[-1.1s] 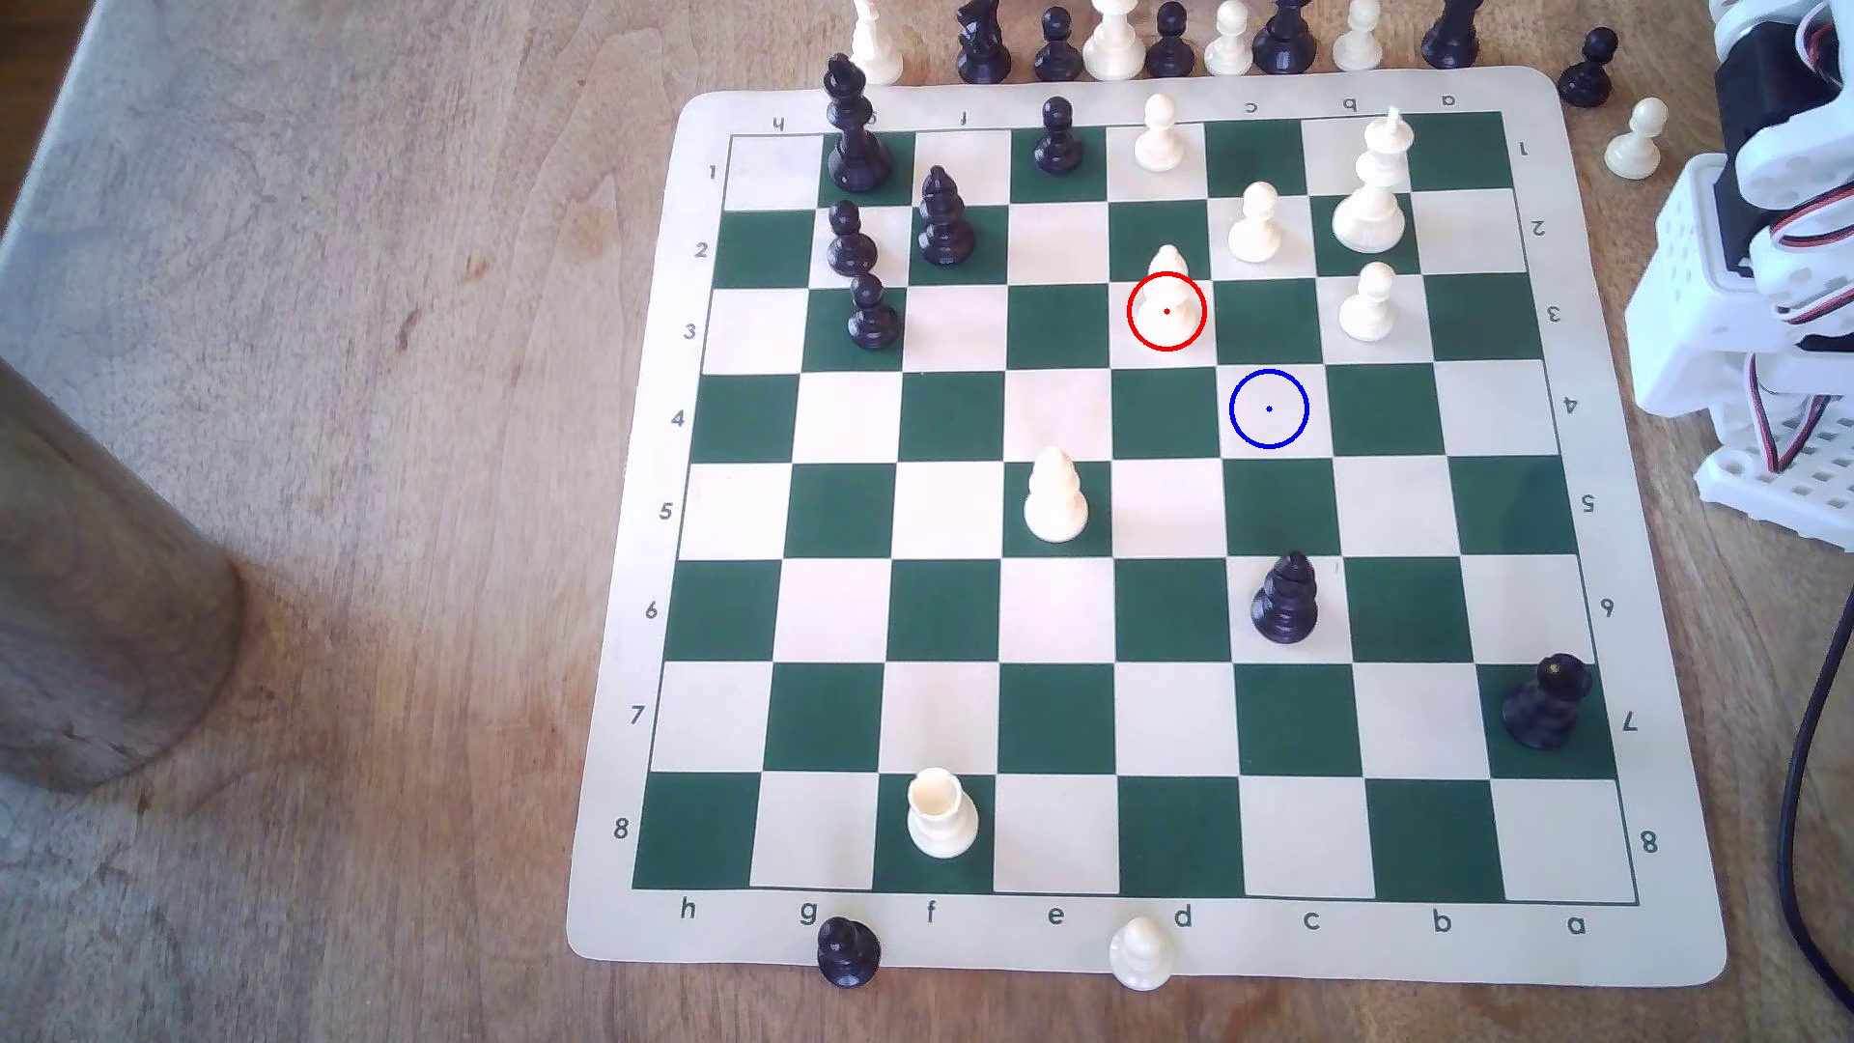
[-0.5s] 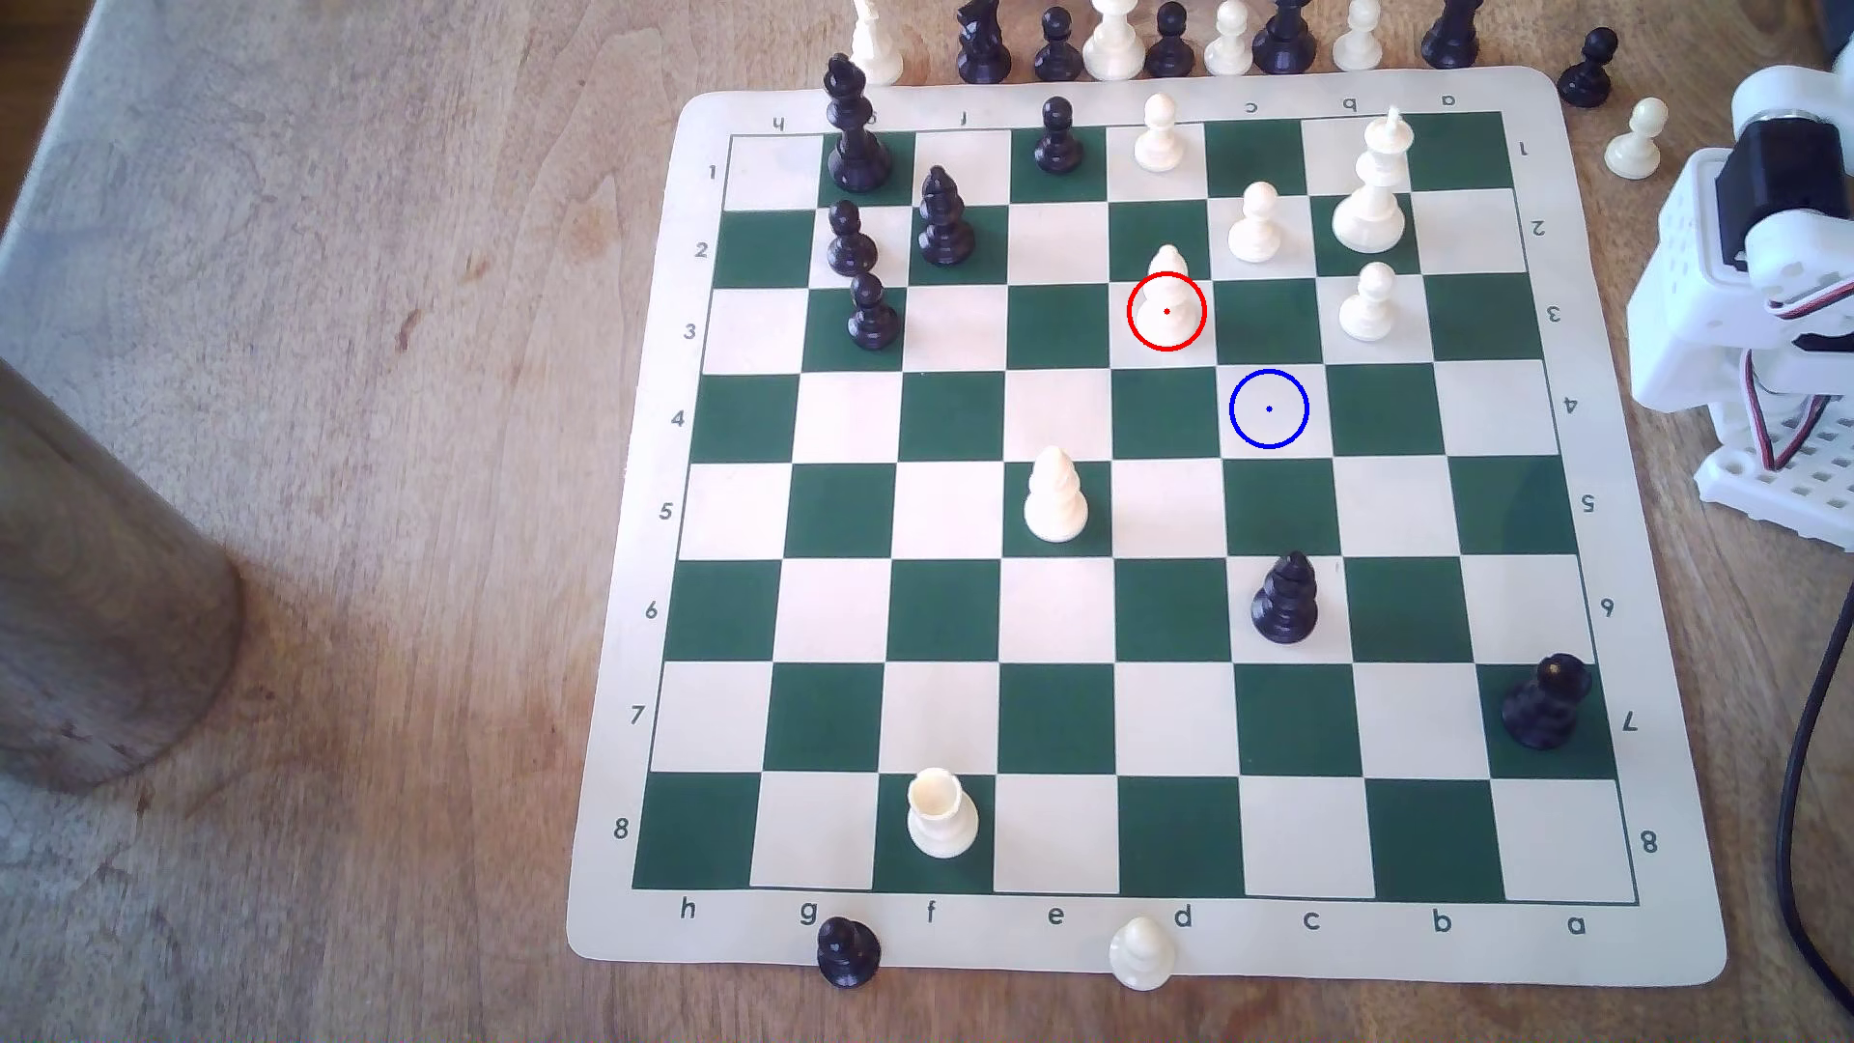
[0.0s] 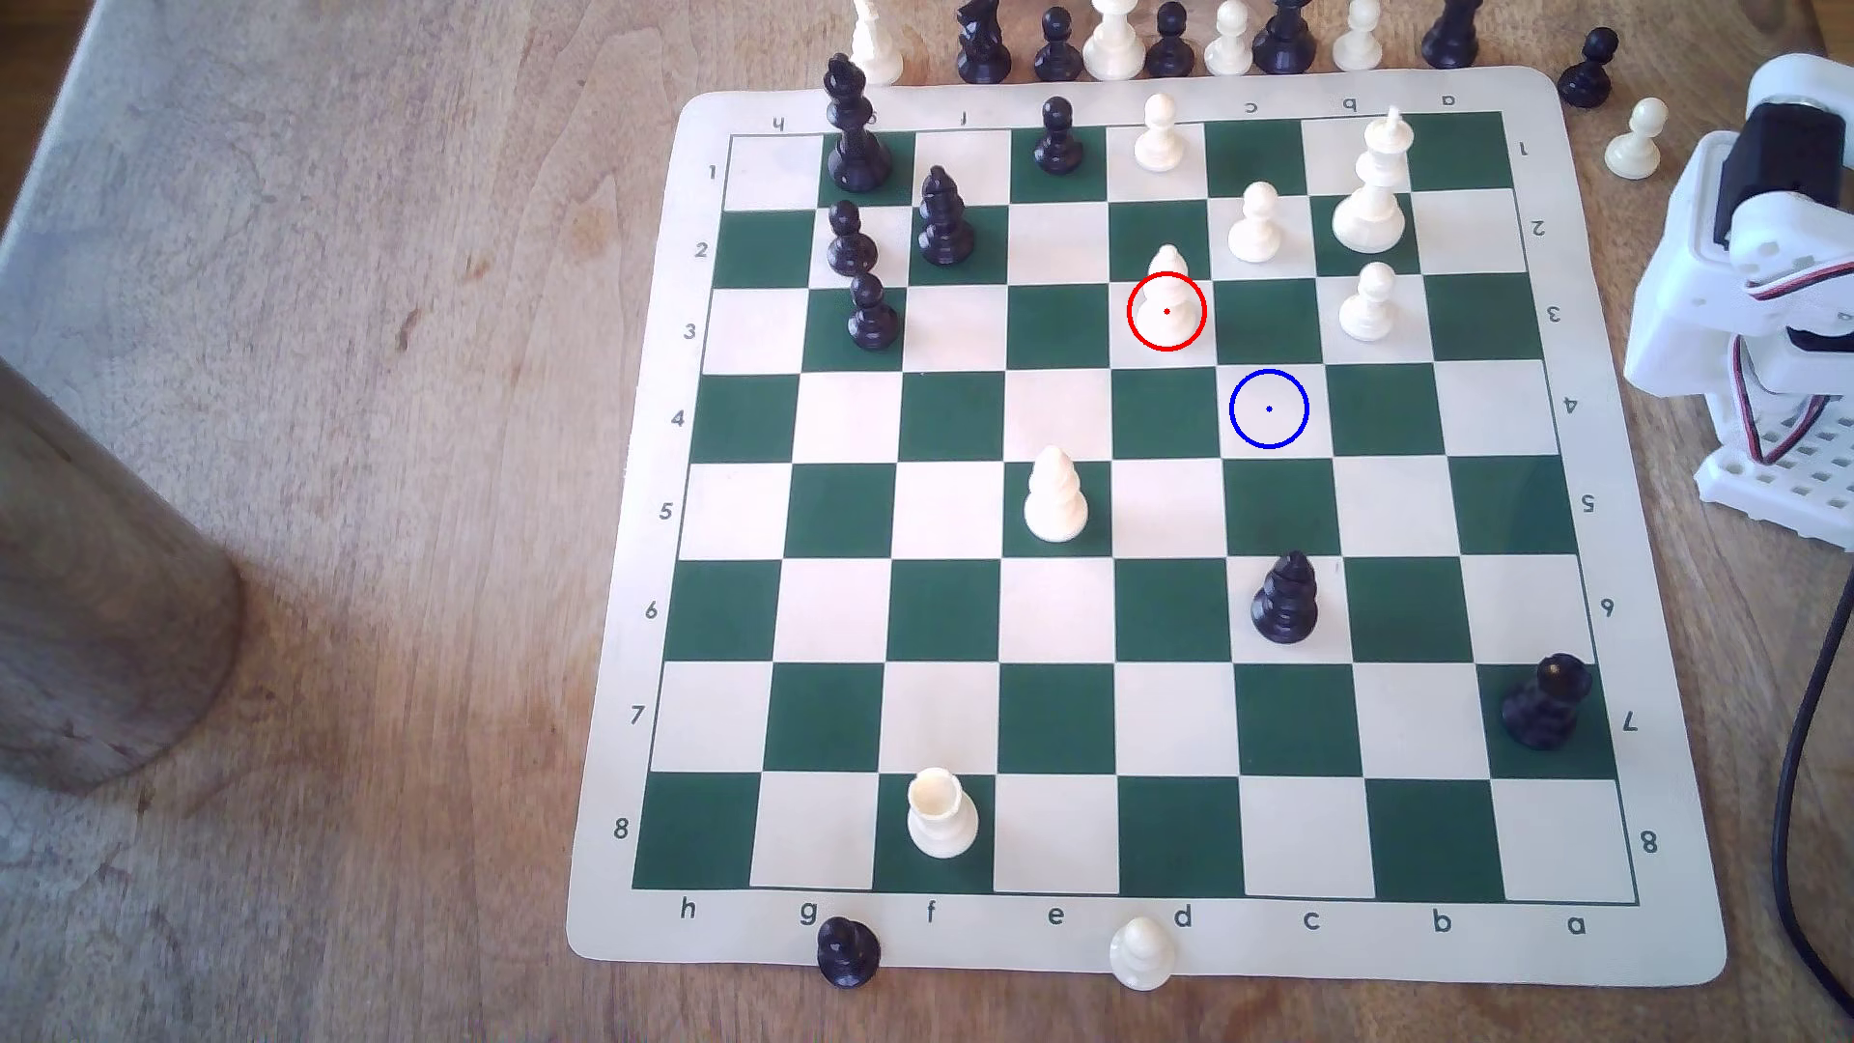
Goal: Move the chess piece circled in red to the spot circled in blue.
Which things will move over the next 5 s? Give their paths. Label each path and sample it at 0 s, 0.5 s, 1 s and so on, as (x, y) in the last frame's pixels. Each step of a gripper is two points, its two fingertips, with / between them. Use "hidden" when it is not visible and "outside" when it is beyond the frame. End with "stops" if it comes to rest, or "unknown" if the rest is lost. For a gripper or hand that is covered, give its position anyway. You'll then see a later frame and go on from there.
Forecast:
white bishop: (1167, 295) (1167, 295) (1167, 295) (1167, 295) (1167, 295) (1167, 295) (1167, 295) (1167, 295) (1168, 287) (1170, 246) (1251, 353)
gripper: outside outside (1323, 85)/(1341, 48) (1233, 133)/(1256, 95) (1173, 197)/(1194, 156) (1147, 252)/(1168, 212) (1152, 305)/(1171, 264) (1138, 293)/(1155, 259) (1140, 310)/(1147, 295) (1150, 248)/(1157, 233) (1239, 361)/(1243, 344)

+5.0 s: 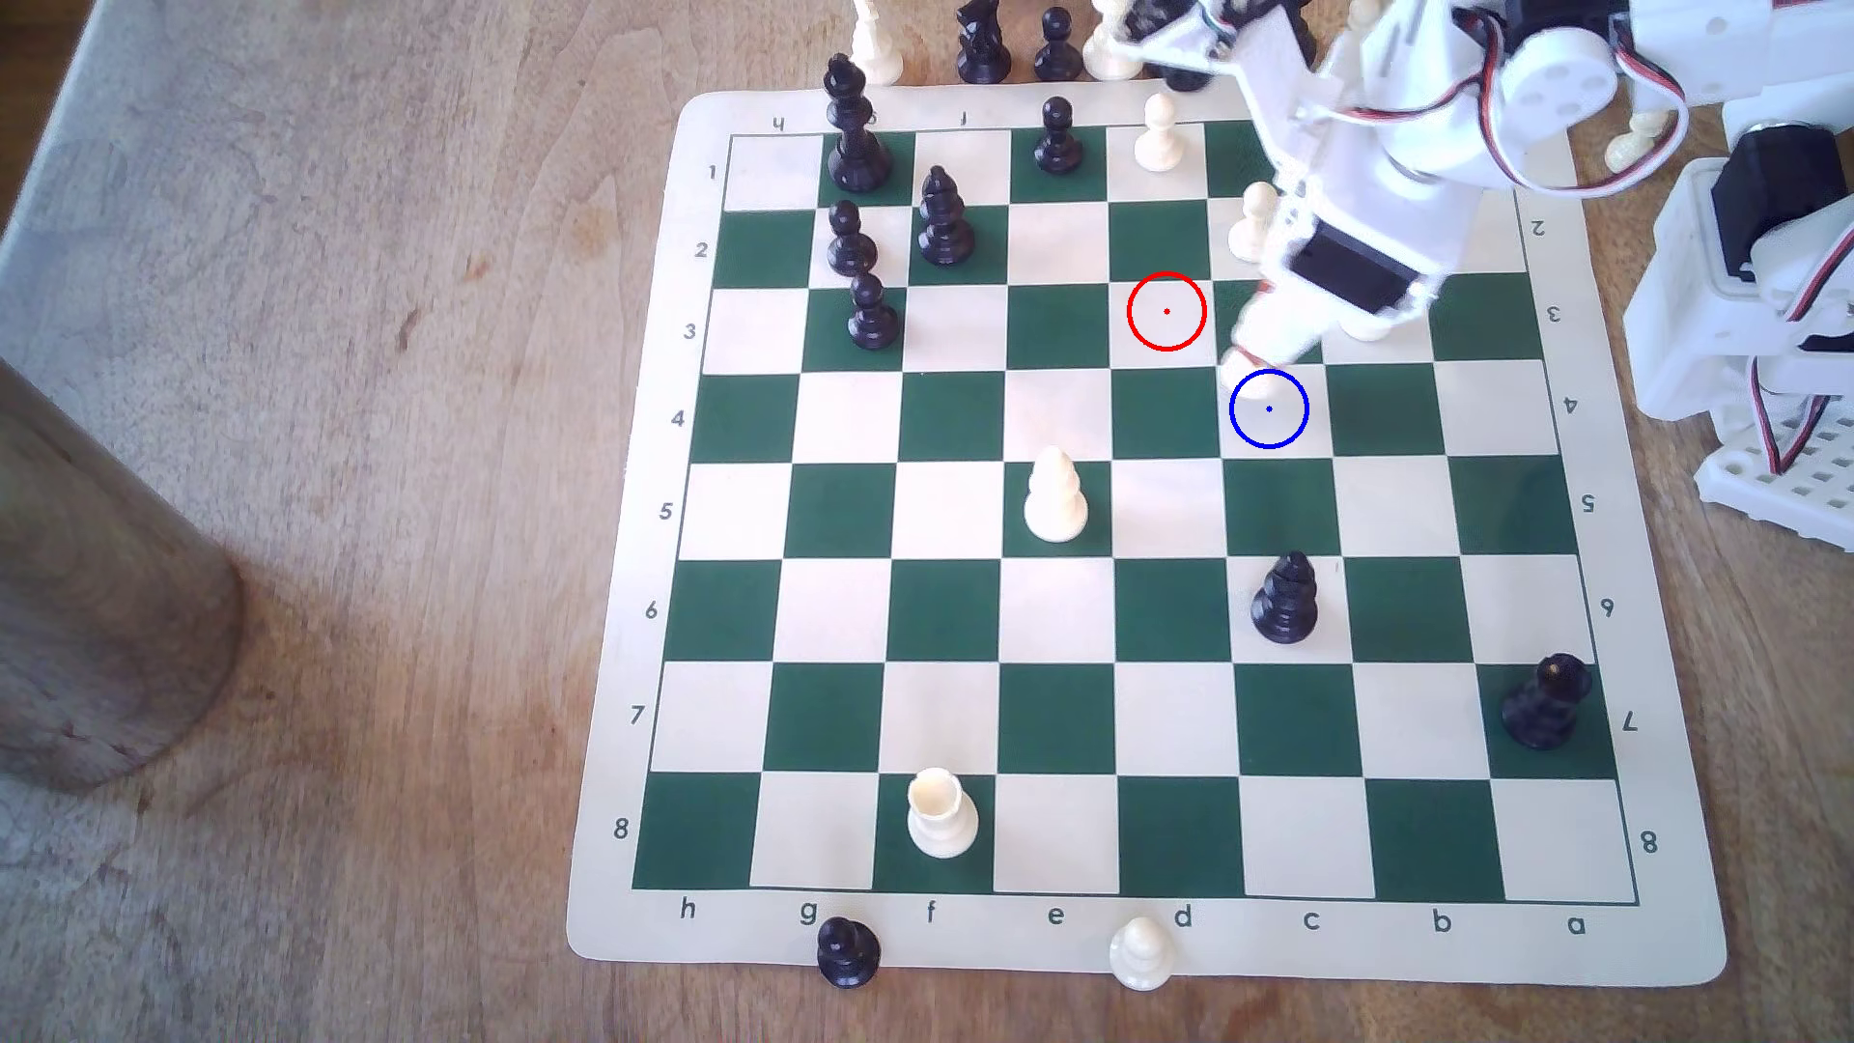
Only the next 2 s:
white bishop: (1251, 353) (1269, 391) stops
gripper: (1239, 361)/(1243, 344) (1247, 382)/(1251, 365) (1255, 408)/(1258, 392) (1253, 406)/(1263, 346) (1317, 344)/(1331, 269)

